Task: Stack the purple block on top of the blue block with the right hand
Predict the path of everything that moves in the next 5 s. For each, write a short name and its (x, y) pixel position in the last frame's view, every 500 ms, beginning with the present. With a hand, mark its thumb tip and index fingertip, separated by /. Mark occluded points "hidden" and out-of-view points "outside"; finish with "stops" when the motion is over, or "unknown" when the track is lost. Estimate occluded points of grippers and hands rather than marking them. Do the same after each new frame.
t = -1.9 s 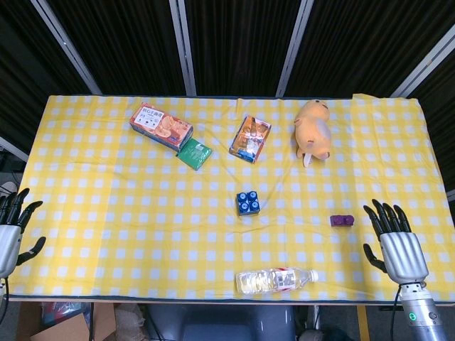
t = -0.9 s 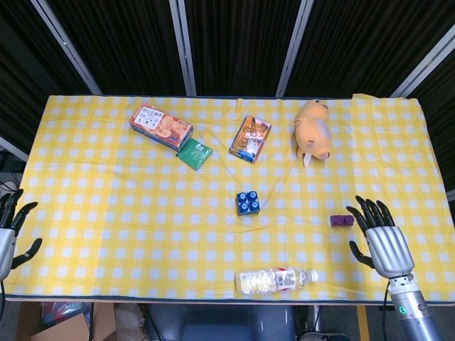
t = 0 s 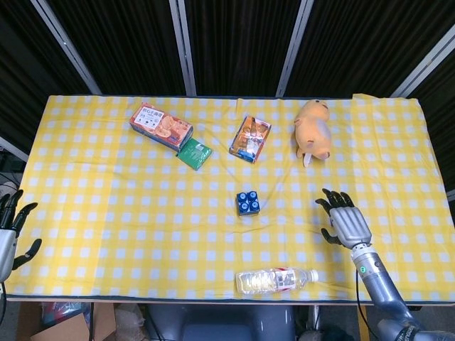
purple block: hidden (342, 221) (342, 221) (342, 221) (342, 222) (342, 222) (342, 221) (339, 222) (323, 220) (281, 214) (254, 210)
left hand: (40, 239)/(37, 204) (39, 240)/(36, 205) (38, 240)/(36, 205) (39, 241)/(36, 206) (39, 242)/(37, 207) (41, 242)/(39, 208) (41, 243)/(39, 208) (41, 244)/(40, 209) (43, 245)/(42, 210) stops
right hand: (323, 229)/(316, 201) (329, 229)/(323, 206) (331, 230)/(325, 209) (335, 229)/(331, 212) (339, 229)/(335, 215) (340, 228)/(337, 215) (342, 227)/(339, 215) (339, 227)/(336, 216) (323, 226)/(320, 214) (283, 221)/(279, 209) (256, 217)/(251, 203)

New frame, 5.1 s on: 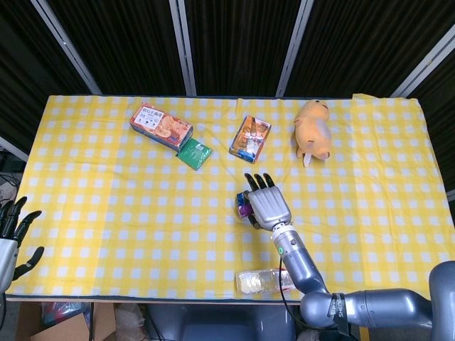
left hand: (42, 247)/(41, 212) (41, 246)/(39, 210) (37, 245)/(34, 210) (38, 246)/(35, 210) (39, 246)/(37, 210) (40, 247)/(38, 212) (42, 247)/(41, 212) (43, 247)/(42, 212) (44, 248)/(43, 213) (47, 250)/(47, 215) (49, 252)/(49, 217)
right hand: (251, 216)/(246, 202) (247, 211)/(241, 198) (246, 212)/(240, 199) (252, 211)/(247, 197) (257, 212)/(252, 198) (257, 212)/(252, 197) (257, 212)/(253, 197) (261, 214)/(256, 198) (272, 216)/(267, 196) (307, 219)/(299, 184) (343, 251)/(344, 210)

